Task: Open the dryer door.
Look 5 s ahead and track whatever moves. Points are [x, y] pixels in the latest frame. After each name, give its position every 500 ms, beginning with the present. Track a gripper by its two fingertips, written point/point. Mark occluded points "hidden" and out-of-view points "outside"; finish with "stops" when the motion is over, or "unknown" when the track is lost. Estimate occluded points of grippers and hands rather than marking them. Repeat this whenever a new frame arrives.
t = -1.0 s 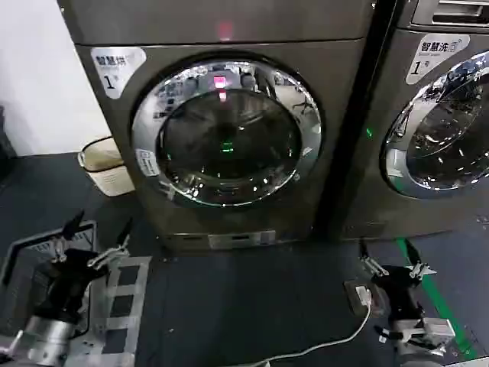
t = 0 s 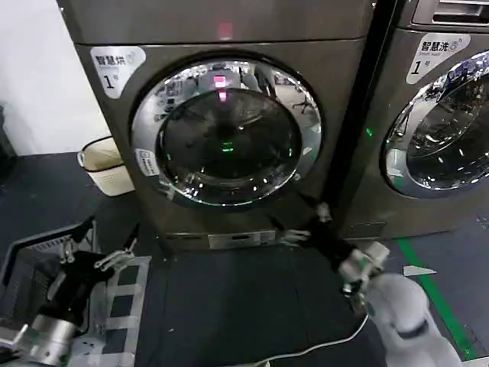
round chrome and glass dryer door: [226, 133] [226, 133] [226, 133] [226, 133] [226, 133] [226, 142] [226, 156] [231, 170] [243, 183] [259, 195] [300, 210]
left gripper: [93, 216]/[138, 223] [96, 219]/[142, 226] [96, 220]/[143, 228] [95, 222]/[142, 231] [94, 226]/[141, 234] [88, 221]/[132, 229] [79, 209]/[119, 218] [96, 192]/[130, 203] [138, 182]/[165, 200] [192, 189]/[215, 220] [251, 197]/[272, 235]
right gripper: [268, 217]/[298, 193] [213, 208]/[244, 182] [176, 199]/[199, 173] [159, 193]/[180, 166] [143, 194]/[164, 165] [143, 214]/[160, 180] [153, 245]/[162, 203] [189, 273]/[189, 224] [255, 267]/[259, 222] [339, 214]/[369, 188] [390, 183]/[435, 167]

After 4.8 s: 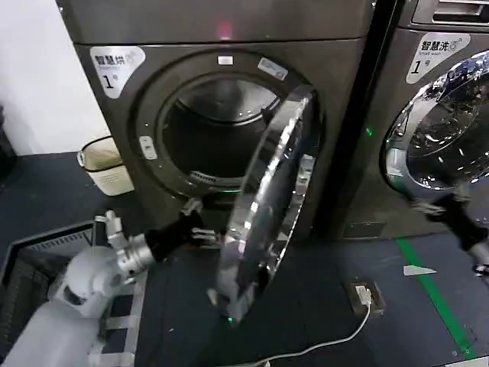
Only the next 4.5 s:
round chrome and glass dryer door: [269, 203] [345, 220] [401, 210] [413, 177] [414, 165] stops
left gripper: [225, 193]/[244, 232] [291, 203]/[313, 241] [361, 212]/[385, 254] [397, 194]/[425, 230] [381, 185]/[408, 216] [359, 184]/[383, 216] [330, 198]/[346, 239] [280, 214]/[288, 259] [197, 232]/[197, 275] [114, 250]/[106, 290]

